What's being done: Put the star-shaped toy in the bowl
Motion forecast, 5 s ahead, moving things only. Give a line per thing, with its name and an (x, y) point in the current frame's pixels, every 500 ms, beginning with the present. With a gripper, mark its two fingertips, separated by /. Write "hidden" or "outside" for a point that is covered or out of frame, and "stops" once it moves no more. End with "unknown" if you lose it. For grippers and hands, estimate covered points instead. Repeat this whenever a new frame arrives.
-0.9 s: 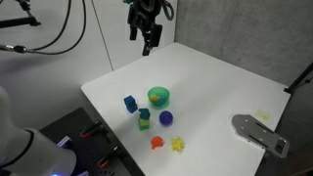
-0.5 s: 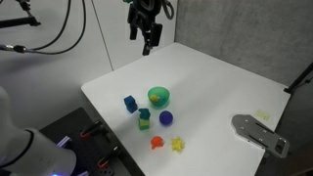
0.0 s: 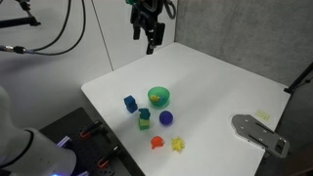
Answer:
gripper: (148, 55)/(136, 41) (158, 59)/(146, 46) (172, 74)/(161, 61) (183, 95)/(173, 81) (186, 116)/(178, 101) (183, 127)/(176, 112) (182, 130)/(176, 115) (182, 144)/(177, 129) (180, 152)/(174, 137) (180, 153)/(174, 138) (180, 152)/(176, 141)

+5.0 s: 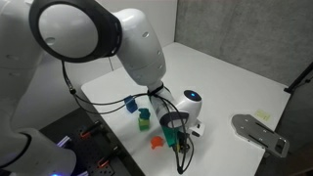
yellow star-shaped toy: (178, 145) (183, 126) (176, 106) (165, 94) (159, 91) (161, 91) stops
gripper: (180, 152)/(176, 141) (185, 134)/(182, 127) (179, 108)/(174, 102) (163, 96)/(159, 92) (158, 92)/(154, 88) (163, 93)/(156, 87) (167, 90)/(159, 83) (169, 81)/(160, 73) (164, 82)/(153, 72) (153, 64)/(141, 53) unknown

